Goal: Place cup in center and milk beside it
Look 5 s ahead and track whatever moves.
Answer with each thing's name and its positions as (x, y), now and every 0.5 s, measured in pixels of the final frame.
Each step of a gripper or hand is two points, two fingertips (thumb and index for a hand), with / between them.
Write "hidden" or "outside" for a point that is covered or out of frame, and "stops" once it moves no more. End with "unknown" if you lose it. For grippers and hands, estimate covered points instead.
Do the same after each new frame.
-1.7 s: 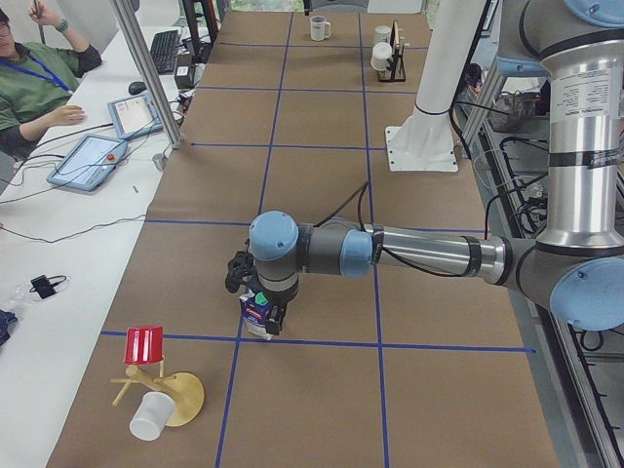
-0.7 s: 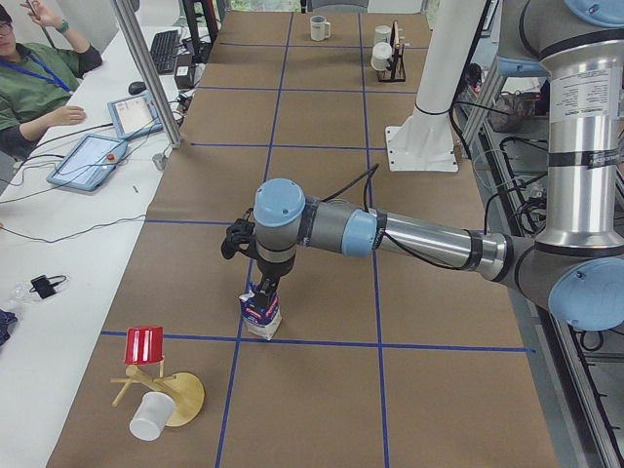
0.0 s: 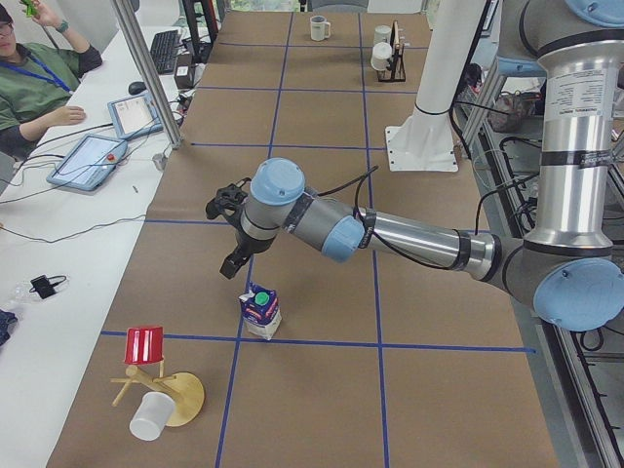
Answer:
white mug: (319, 28) (319, 28) (319, 28) (319, 28) (317, 27) (301, 28) (284, 29) (276, 45) (272, 72) (282, 98) (295, 116)
hand on the right: (26, 13)/(22, 2) (26, 13)/(23, 2) (25, 12)/(24, 2) (24, 10)/(24, 1) (24, 9)/(25, 1) (28, 14)/(26, 2) (32, 19)/(28, 3) (32, 21)/(27, 3) (31, 19)/(24, 3) (32, 22)/(29, 6) (34, 25)/(30, 11)
robot's left gripper: (231, 274)/(256, 249) (228, 270)/(253, 245) (227, 267)/(252, 243) (227, 266)/(252, 242) (227, 266)/(252, 242) (227, 269)/(253, 245) (228, 271)/(253, 247) (229, 278)/(254, 252) (231, 284)/(255, 258) (232, 289)/(256, 263) (234, 294)/(257, 267)
robot's right gripper: (303, 14)/(301, 5) (315, 20)/(313, 11) (318, 24)/(317, 15) (321, 29)/(320, 22) (319, 30)/(318, 28) (309, 29)/(309, 28) (287, 29)/(287, 29) (272, 46)/(271, 46) (269, 74)/(268, 74) (283, 107)/(283, 106) (298, 133)/(298, 132)

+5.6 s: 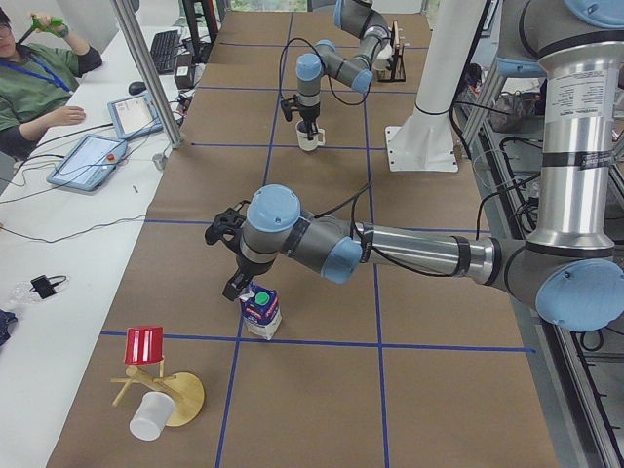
green-handled reacher tool: (34, 29) (33, 31) (42, 50) (42, 67) (41, 59) (39, 49) (41, 53) (44, 61) (47, 68) stops
hand on the right: (37, 28)/(31, 16) (35, 32)/(29, 18) (38, 51)/(32, 43) (41, 69)/(36, 71) (39, 60)/(37, 56) (37, 49)/(38, 38) (42, 53)/(42, 48) (51, 63)/(49, 64) (59, 71)/(55, 77) (58, 72)/(55, 78) (58, 65)/(53, 70)
robot's left gripper: (234, 294)/(257, 267) (234, 294)/(257, 267) (234, 295)/(257, 268) (234, 294)/(257, 267) (234, 296)/(257, 268) (236, 297)/(258, 270) (236, 300)/(258, 272) (235, 299)/(258, 271) (236, 299)/(257, 271) (240, 311)/(261, 284) (247, 311)/(266, 287)
robot's right gripper: (310, 141)/(310, 140) (311, 145)/(308, 138) (289, 122)/(283, 109) (257, 73)/(251, 62) (267, 33)/(263, 24) (298, 13)/(295, 2) (309, 10)/outside (312, 13)/(311, 3) stops

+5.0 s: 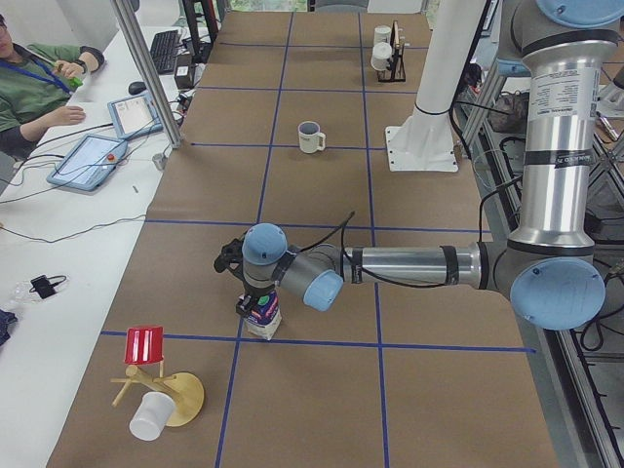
blue and white milk carton: (260, 312) (260, 311) (259, 308) (259, 268) (259, 228) (259, 188) (276, 164) (292, 142) (297, 142) (303, 142) (307, 142)
green-handled reacher tool: (47, 66) (48, 68) (49, 70) (50, 71) (51, 71) (52, 71) (52, 72) (52, 72) (52, 74) stops
robot's left gripper: (247, 311)/(266, 287) (253, 310)/(263, 296) (250, 304)/(260, 291) (245, 282)/(254, 269) (246, 232)/(252, 219) (255, 180)/(258, 169) (277, 143)/(279, 134) (289, 133)/(290, 125) (300, 133)/(301, 125) stops

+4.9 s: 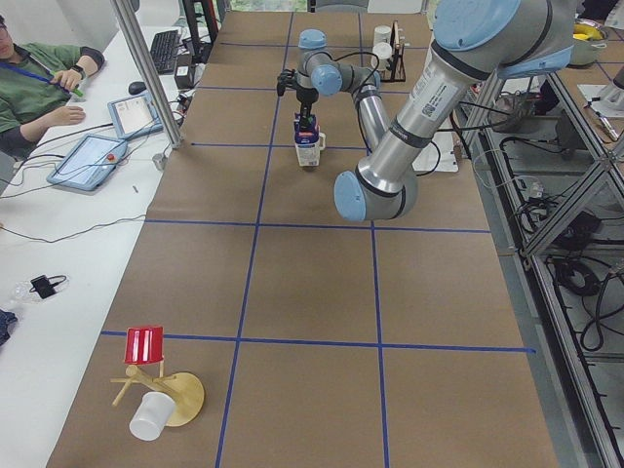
hand on the right: (57, 75)/(52, 82) (56, 73)/(51, 80) (55, 71)/(50, 78) (55, 68)/(50, 76) (55, 71)/(50, 79) (55, 67)/(50, 76) (56, 62)/(51, 71) (55, 64)/(50, 73) (55, 66)/(50, 76) (53, 70)/(51, 79) (49, 74)/(56, 80)
robot's left gripper: (303, 132)/(305, 125) (298, 135)/(301, 121) (292, 130)/(297, 115) (264, 164)/(277, 148) (253, 244)/(266, 223) (249, 311)/(264, 282) (259, 332)/(273, 299) (263, 335)/(277, 302) stops

